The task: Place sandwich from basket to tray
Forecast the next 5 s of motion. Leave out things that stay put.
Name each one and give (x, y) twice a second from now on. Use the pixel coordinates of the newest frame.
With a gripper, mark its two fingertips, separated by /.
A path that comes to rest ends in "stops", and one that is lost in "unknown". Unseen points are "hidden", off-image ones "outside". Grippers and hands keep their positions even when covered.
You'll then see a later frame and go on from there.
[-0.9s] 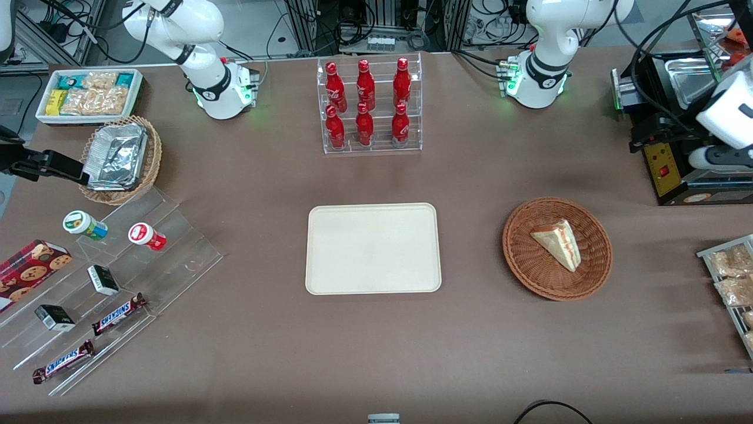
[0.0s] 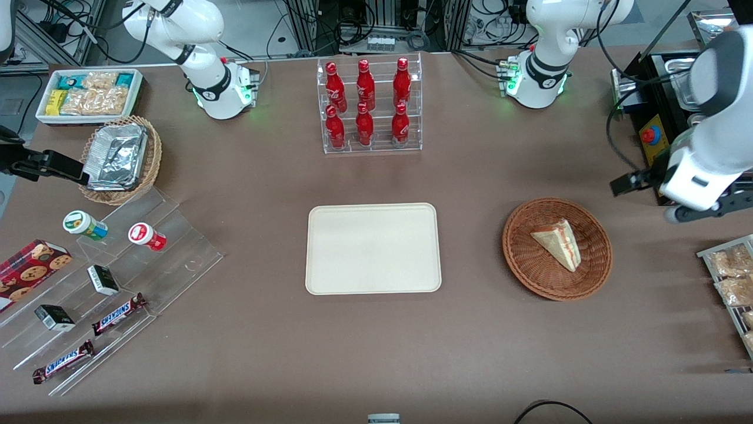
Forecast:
triangular sandwich: (559, 243) (559, 243) (559, 245) (559, 247) (559, 247) (559, 247) (553, 229) (495, 219) (427, 224) (393, 240) (374, 244)
gripper: (616, 192)/(659, 181) (586, 231)/(609, 207) (560, 240)/(578, 216) (552, 239)/(570, 216) (553, 237)/(565, 222) (556, 234)/(560, 229) (554, 216)/(557, 213) (497, 195)/(503, 193) (418, 195)/(424, 194) (387, 219)/(391, 218) (372, 222)/(377, 221)

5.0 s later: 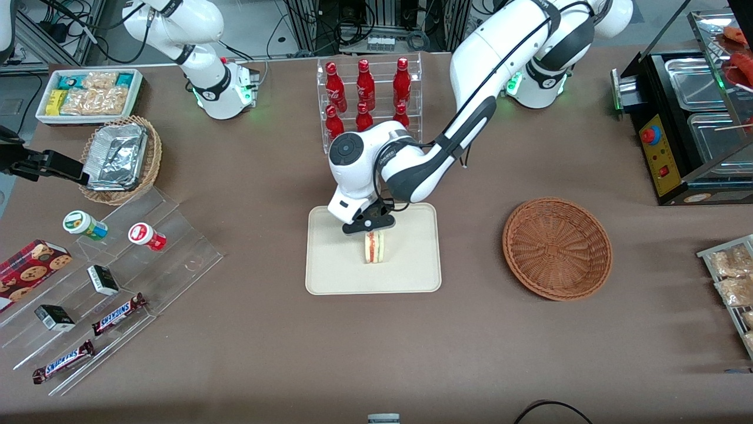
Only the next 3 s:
gripper: (372, 222)/(377, 221) (370, 227)/(375, 226) (359, 231)/(387, 224) (405, 213)/(441, 196) (486, 196)/(530, 184) (584, 183)/(632, 179) (642, 176)/(691, 175)

